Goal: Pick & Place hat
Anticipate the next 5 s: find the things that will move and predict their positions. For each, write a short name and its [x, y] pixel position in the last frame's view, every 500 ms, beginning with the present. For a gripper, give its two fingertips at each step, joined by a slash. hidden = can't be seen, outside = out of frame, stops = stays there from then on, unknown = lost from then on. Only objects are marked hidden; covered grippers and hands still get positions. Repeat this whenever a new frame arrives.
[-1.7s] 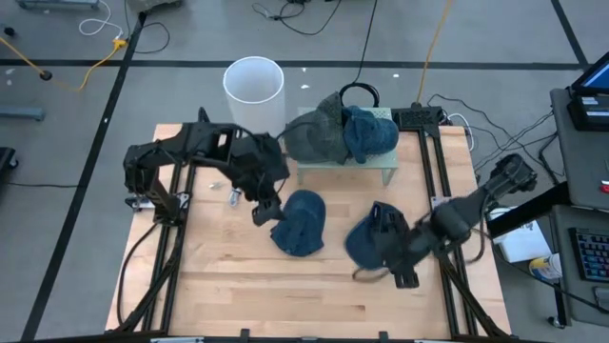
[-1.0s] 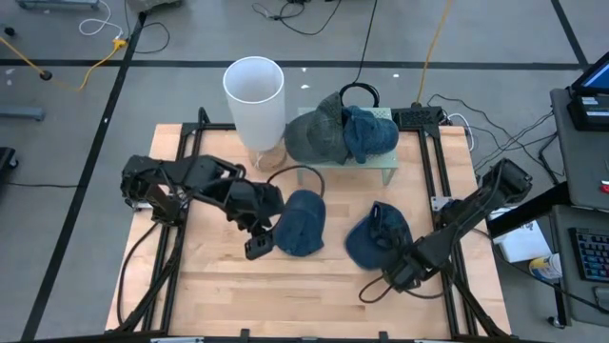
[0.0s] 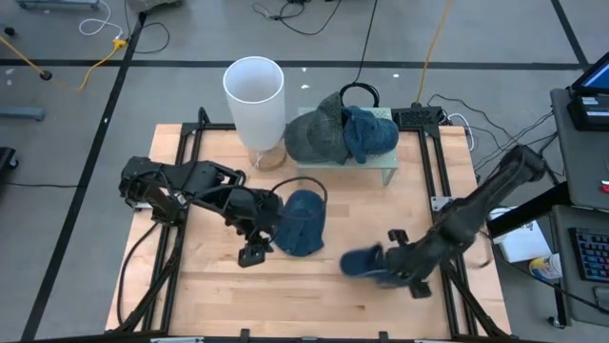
blue baseball cap: [379, 265] [403, 257] [395, 242] [367, 223] [344, 208] [344, 193] [343, 165] [335, 126] [339, 115] [340, 123] [339, 130]
robot's left gripper: [272, 233]/[273, 249] [289, 245]/[285, 262] [320, 213]/[311, 233] [331, 182]/[324, 202] [331, 186]/[322, 205] [325, 190]/[324, 191] [329, 141]/[329, 141] [328, 109]/[328, 109] [327, 91]/[327, 91] [329, 105]/[329, 105] [330, 114]/[330, 114]
robot's right gripper: [389, 275]/[389, 275] [431, 253]/[431, 253] [456, 242]/[456, 241] [409, 226]/[409, 225] [379, 209]/[378, 209] [375, 206]/[371, 201] [387, 182]/[385, 172] [376, 173]/[381, 153] [350, 181]/[361, 166] [338, 182]/[346, 172] [338, 175]/[345, 165]

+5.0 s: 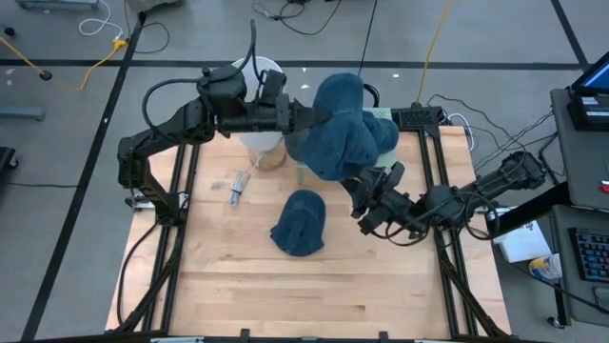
blue baseball cap: [339, 130] [340, 131] [364, 128] [409, 95] [418, 76] [399, 87] [379, 103] [364, 112] [361, 116] [363, 118] [366, 121]
robot's left gripper: [330, 114]/[330, 114] [329, 108]/[329, 108] [328, 111]/[329, 118] [324, 131]/[326, 141] [327, 135]/[327, 141] [324, 150]/[319, 154] [323, 153]/[317, 157] [320, 160]/[313, 163] [318, 163]/[309, 167] stops
robot's right gripper: [338, 175]/[345, 165] [347, 176]/[347, 175] [393, 145]/[393, 145] [447, 71]/[447, 71] [444, 47]/[445, 47] [409, 71]/[409, 71] [391, 87]/[391, 87] [370, 96]/[372, 96] [356, 106]/[367, 101] [364, 92]/[380, 89] [386, 95]/[401, 96]

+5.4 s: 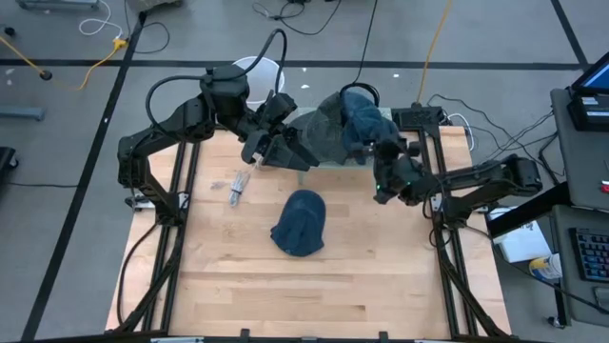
blue baseball cap: [300, 224] [300, 224] [300, 224] [300, 224] [300, 224] [300, 224] [300, 224] [300, 224] [300, 224] [299, 225] [283, 236]
robot's left gripper: [317, 165]/[308, 169] [315, 167]/[305, 171] [315, 184]/[310, 195] [287, 174]/[299, 184] [271, 210]/[285, 216] [285, 232]/[298, 237] [277, 234]/[290, 238] [286, 244]/[299, 248] [283, 247]/[295, 252] [279, 248]/[280, 249] [265, 240]/[266, 240]
robot's right gripper: [376, 122]/[389, 122] [375, 121]/[389, 120] [384, 123]/[399, 119] [393, 163]/[405, 155] [399, 214]/[405, 202] [404, 227]/[409, 214] [406, 238]/[409, 224] [401, 241]/[404, 229] [401, 242]/[404, 229] [399, 241]/[399, 233] [391, 234]/[390, 228]

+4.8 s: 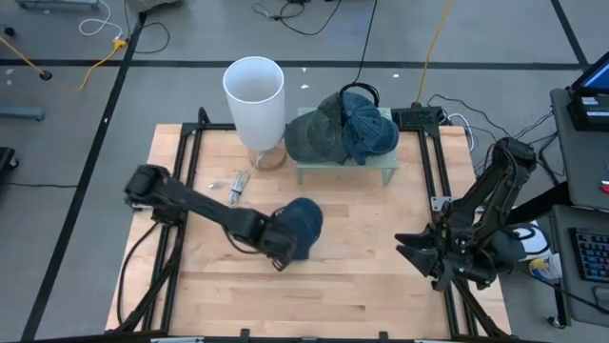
blue baseball cap: [296, 229] [265, 247] [272, 233] [280, 220] [292, 210] [311, 216] [308, 218] [339, 168] [374, 115] [380, 106] [373, 114]
robot's left gripper: [273, 245]/[273, 246] [251, 237]/[251, 238] [229, 226]/[229, 227] [240, 207]/[240, 208] [264, 198]/[264, 200] [287, 202]/[287, 203] [279, 176]/[277, 192] [253, 154]/[243, 191] [253, 156]/[244, 191] [255, 161]/[247, 195] [257, 166]/[249, 199]
robot's right gripper: [397, 246]/[395, 236] [382, 230]/[377, 227] [350, 219]/[347, 224] [340, 185]/[332, 193] [326, 187]/[318, 194] [333, 208]/[326, 213] [334, 211]/[334, 211] [364, 175]/[364, 175] [405, 123]/[405, 123] [400, 111]/[400, 111] [391, 107]/[391, 107]

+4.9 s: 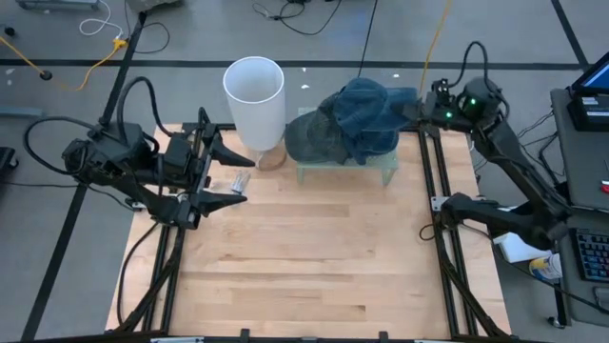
blue baseball cap: [373, 111] [375, 122] [373, 126] [371, 128] [373, 124] [376, 122] stops
robot's left gripper: [257, 165]/[249, 197] [257, 169]/[250, 200] [259, 164]/[253, 195] [259, 164]/[253, 195] [259, 165]/[253, 194] [259, 163]/[252, 196] [259, 163]/[252, 196] [259, 163]/[252, 196] [259, 159]/[255, 192] [281, 172]/[277, 203] [269, 178]/[266, 204]
robot's right gripper: [391, 105]/[391, 105] [389, 115]/[389, 116] [378, 124]/[378, 124] [383, 125]/[389, 126] [389, 123]/[402, 127] [390, 129]/[405, 132] [391, 128]/[409, 131] [401, 122]/[419, 126] [399, 146]/[405, 138] [402, 175]/[390, 152] [375, 200]/[369, 180]

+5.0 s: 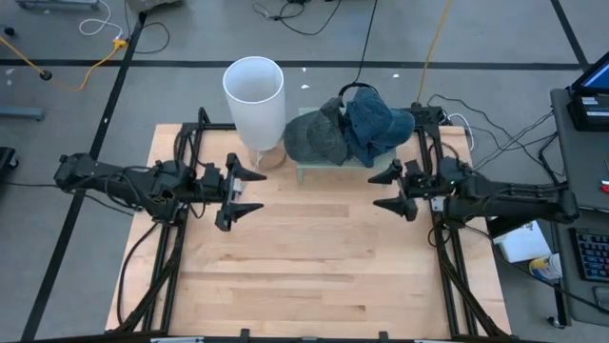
robot's left gripper: [268, 179]/[265, 205] [256, 191]/[252, 214] [248, 191]/[245, 214] [240, 185]/[240, 207] [236, 189]/[234, 210] stops
robot's right gripper: [374, 200]/[368, 180] [369, 206]/[368, 186] [371, 207]/[371, 186] [374, 207]/[375, 185] stops

